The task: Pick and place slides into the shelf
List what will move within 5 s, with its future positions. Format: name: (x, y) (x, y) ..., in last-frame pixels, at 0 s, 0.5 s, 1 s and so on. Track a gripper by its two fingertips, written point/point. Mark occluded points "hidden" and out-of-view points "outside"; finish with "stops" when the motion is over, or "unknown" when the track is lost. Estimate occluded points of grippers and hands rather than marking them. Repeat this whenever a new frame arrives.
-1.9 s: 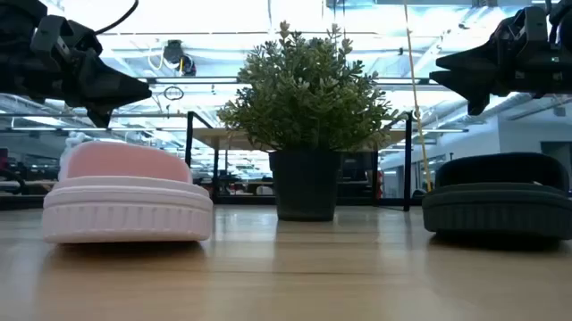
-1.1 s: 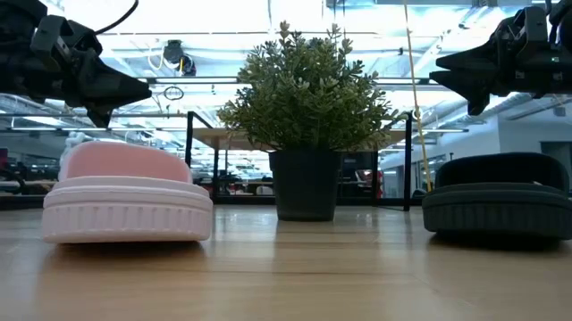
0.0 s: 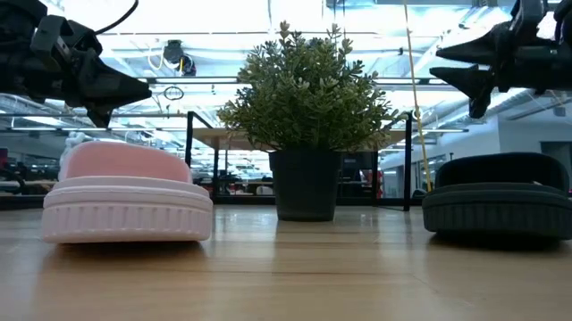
robot's left gripper: (151, 93)/(149, 88) (151, 93)/(149, 88) (152, 45)/(149, 37) outside outside (105, 85)/(106, 85) (124, 85)/(126, 85) (116, 93)/(124, 93) (99, 143)/(111, 149) (96, 157)/(109, 166) (95, 166)/(106, 177)
robot's right gripper: (435, 62)/(430, 78) (448, 24)/(440, 42) outside/(466, 5) outside outside outside stops

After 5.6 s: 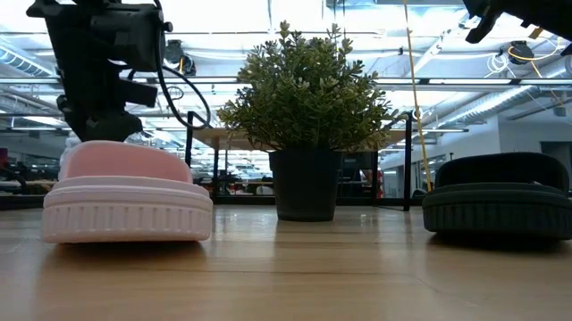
pink slide sandal: hidden hidden hidden hidden hidden (104, 168) (127, 87) (168, 37) (224, 53) (239, 95) (239, 98)
robot's left gripper: (105, 164)/(115, 174) (99, 179)/(105, 196) (90, 175)/(95, 195) (90, 173)/(93, 191) (96, 180)/(96, 183) (86, 159)/(86, 159) (128, 88)/(128, 88) (172, 44)/(172, 44) (235, 50)/(235, 50) (244, 95)/(244, 95) (245, 99)/(245, 99)

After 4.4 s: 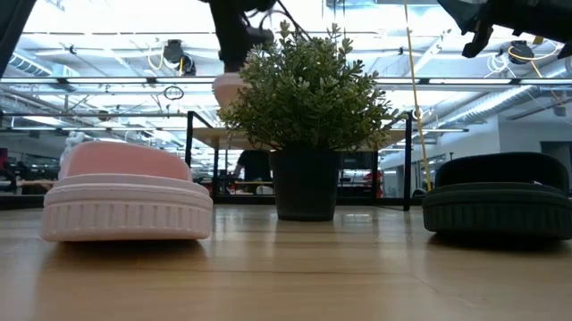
pink slide sandal: (239, 95) (240, 97) (237, 102) (232, 105) (227, 108) (226, 111) (227, 112) stops
robot's left gripper: (245, 89)/(245, 89) (245, 99)/(245, 99) (242, 103)/(242, 103) (235, 101)/(235, 101) (237, 103)/(237, 103) (237, 111)/(237, 111) stops

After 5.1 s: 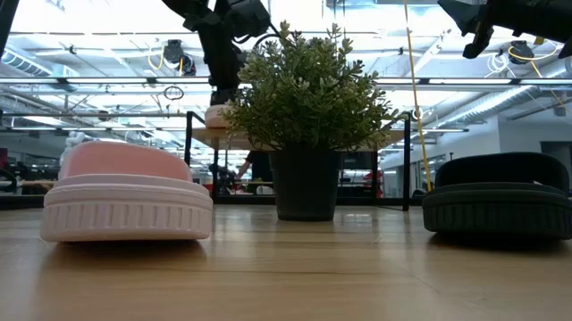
robot's left gripper: (238, 110)/(238, 115) (237, 108)/(236, 114) (238, 108)/(237, 113) (236, 109)/(235, 114) (238, 109)/(236, 115) (237, 110)/(235, 115) (234, 110)/(231, 116) (234, 109)/(231, 115) (234, 109)/(231, 115) (237, 110)/(235, 116) (239, 96)/(237, 102)

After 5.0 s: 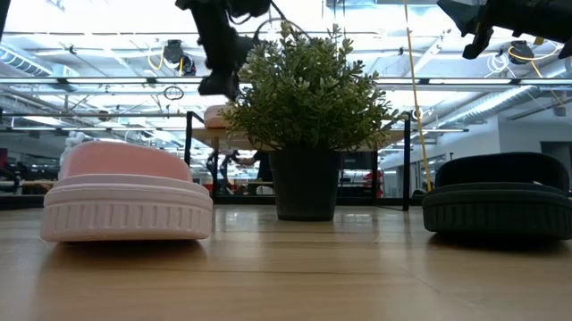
pink slide sandal: (127, 193) (127, 193) (127, 193) (127, 193) (127, 193) (127, 193) (127, 193) (127, 193) (127, 193) (115, 194) (92, 197)
robot's left gripper: (239, 96)/(237, 102) (216, 36)/(215, 38) outside (139, 16)/outside (107, 36)/(107, 22) (94, 39)/(93, 28) (93, 75)/(93, 67) (96, 103)/(96, 98) (91, 132)/(93, 132) (91, 147)/(93, 150) (89, 157)/(93, 162)
robot's right gripper: outside outside/(438, 0) outside outside outside stops

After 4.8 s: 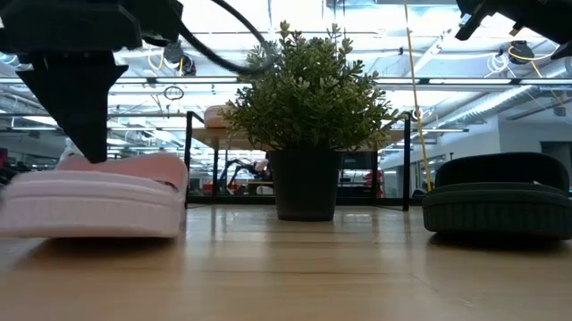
pink slide sandal: (97, 197) (85, 196) (79, 195) (76, 180) (76, 120) (94, 57) (134, 28) (195, 5) (245, 0) hidden hidden
robot's left gripper: (94, 157)/(97, 161) (81, 152)/(85, 158) (88, 143)/(93, 150) (100, 162)/(101, 162) (99, 86)/(99, 86) (86, 50)/(86, 50) (135, 9)/(135, 9) outside outside (274, 15)/(274, 15) (279, 66)/(279, 66)

